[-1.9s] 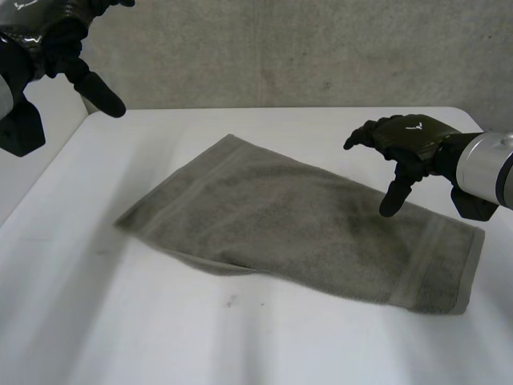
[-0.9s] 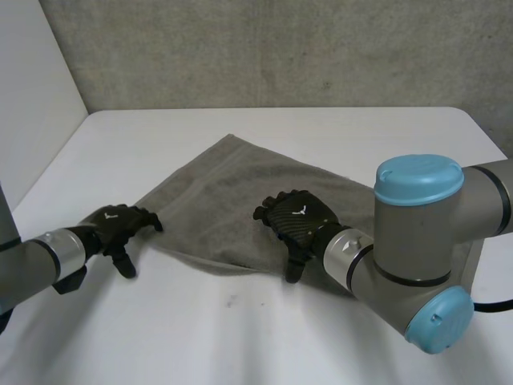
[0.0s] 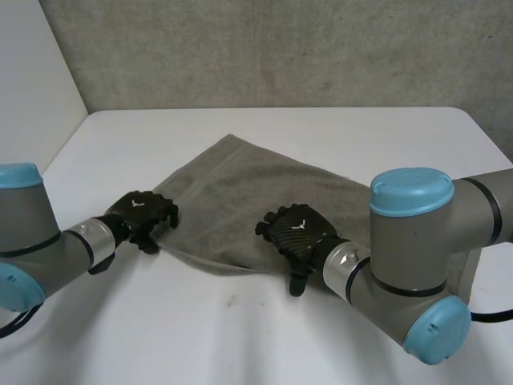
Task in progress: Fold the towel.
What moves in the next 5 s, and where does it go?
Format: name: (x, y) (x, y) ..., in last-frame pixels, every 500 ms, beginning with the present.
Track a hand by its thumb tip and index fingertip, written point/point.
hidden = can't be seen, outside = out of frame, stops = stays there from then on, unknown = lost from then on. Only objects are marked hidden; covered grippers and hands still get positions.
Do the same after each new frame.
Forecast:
grey towel: (298, 227) (299, 225) (303, 226) (307, 226) (295, 179) (273, 100) (255, 141) (244, 183) (244, 183) (249, 189) (261, 204)
left hand: (154, 250)/(174, 225) (154, 231)/(165, 222) (156, 215)/(166, 207) (158, 199)/(166, 191) outside outside outside (165, 173)/(175, 164) (159, 157)/(168, 150) (162, 168)/(171, 161) (168, 188)/(177, 180)
right hand: (296, 293)/(258, 233) (297, 290)/(260, 230) (280, 274)/(253, 232) (262, 258)/(247, 234) outside outside outside (324, 231)/(312, 204) (319, 246)/(312, 205) (308, 231)/(306, 206) (332, 218)/(325, 201)

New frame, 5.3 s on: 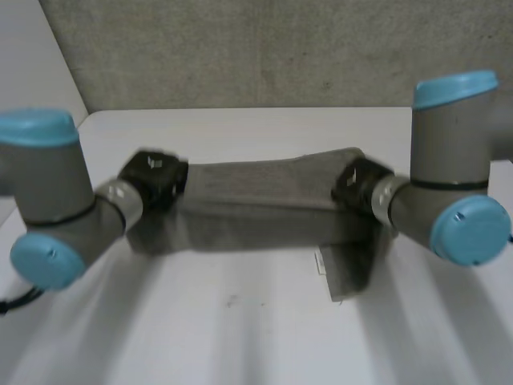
grey towel: (269, 213) (232, 47) (261, 191) (261, 191) (261, 190) (274, 152) (270, 239) (258, 106) (251, 137) (248, 188) (245, 186)
left hand: (172, 201)/(181, 191) (107, 36)/(115, 18) (135, 173)/(143, 164) (123, 167)/(131, 158) (124, 171)/(133, 162) (93, 132)/(103, 121) (119, 209)/(128, 201) (99, 79)/(109, 66) (116, 138)/(125, 128) (108, 193)/(117, 185) (83, 178)/(93, 170)
right hand: (345, 210)/(336, 198) (341, 58)/(329, 42) (331, 225)/(310, 209) (371, 257)/(362, 209) (370, 247)/(373, 229) (454, 124)/(446, 110) (401, 253)/(380, 236) (418, 102)/(404, 86) (394, 162)/(381, 147) (383, 246)/(370, 214) (370, 247)/(358, 205)

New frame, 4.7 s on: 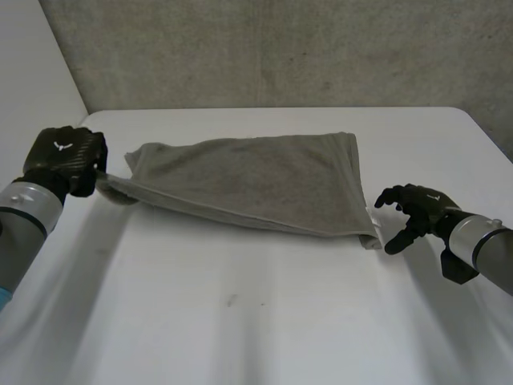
grey towel: (247, 184) (244, 186) (244, 185) (260, 197) (296, 248) (295, 229) (297, 229) (300, 228) (302, 227) (290, 230) (274, 235)
left hand: (91, 180)/(101, 172) (80, 178)/(90, 171) (85, 185)/(95, 178) (104, 223)/(115, 214) (109, 259)/(121, 250) (164, 182)/(177, 164) (164, 190)/(194, 137) (161, 188)/(187, 123) (158, 187)/(181, 109) (156, 190)/(178, 108) (153, 194)/(176, 111)
right hand: (389, 249)/(378, 205) (361, 244)/(351, 207) (362, 223)/(356, 202) (412, 191)/(399, 178) (461, 251)/(439, 239) (425, 192)/(412, 175) (433, 186)/(419, 154) (450, 216)/(436, 189) (466, 245)/(452, 223) (405, 243)/(381, 211) (325, 234)/(288, 187)

